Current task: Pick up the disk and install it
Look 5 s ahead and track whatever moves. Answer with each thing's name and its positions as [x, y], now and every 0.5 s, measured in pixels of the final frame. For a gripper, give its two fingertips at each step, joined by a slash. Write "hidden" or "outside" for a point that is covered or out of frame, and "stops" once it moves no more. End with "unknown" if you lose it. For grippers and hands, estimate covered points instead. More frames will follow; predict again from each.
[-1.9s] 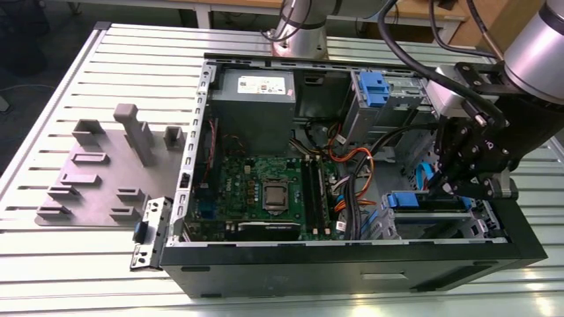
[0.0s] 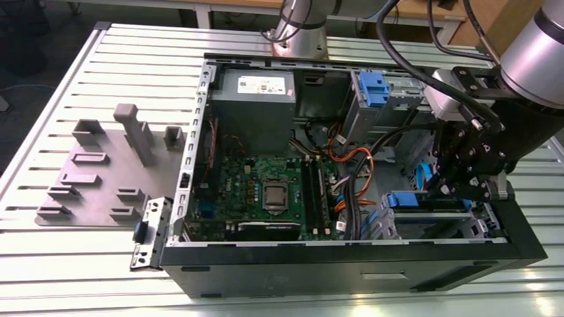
gripper: [435, 191]/[437, 195] [435, 191]/[437, 196] [435, 191]/[437, 196] [434, 189]/[438, 198] [438, 185]/[442, 194] [440, 182]/[445, 191] [445, 182]/[449, 191] [450, 182]/[454, 191] [459, 173]/[463, 182] stops

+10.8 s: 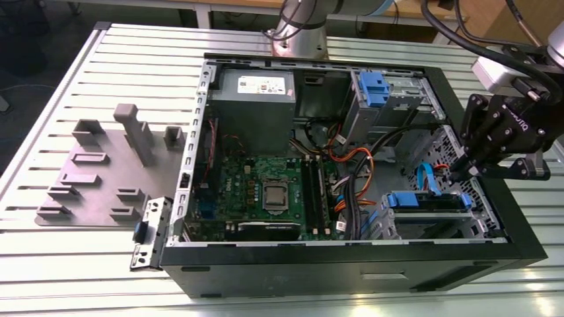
gripper: [460, 172]/[464, 179] [461, 173]/[463, 177] [461, 173]/[463, 177] [459, 173]/[461, 177] [453, 173]/[455, 177] stops

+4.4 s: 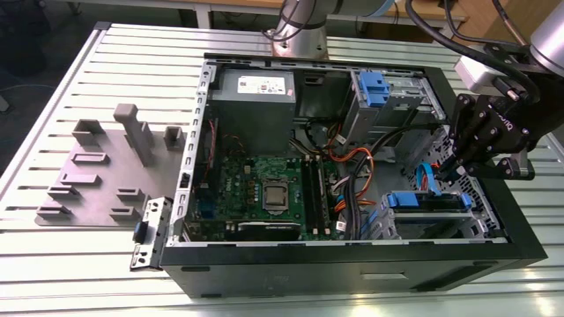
gripper: [449, 173]/[451, 177] [450, 175]/[452, 179] [451, 178]/[453, 182] [453, 182]/[455, 186] [454, 184]/[456, 188] [455, 183]/[457, 188] [455, 183]/[457, 187] [455, 183]/[457, 187] [455, 184]/[457, 188] stops

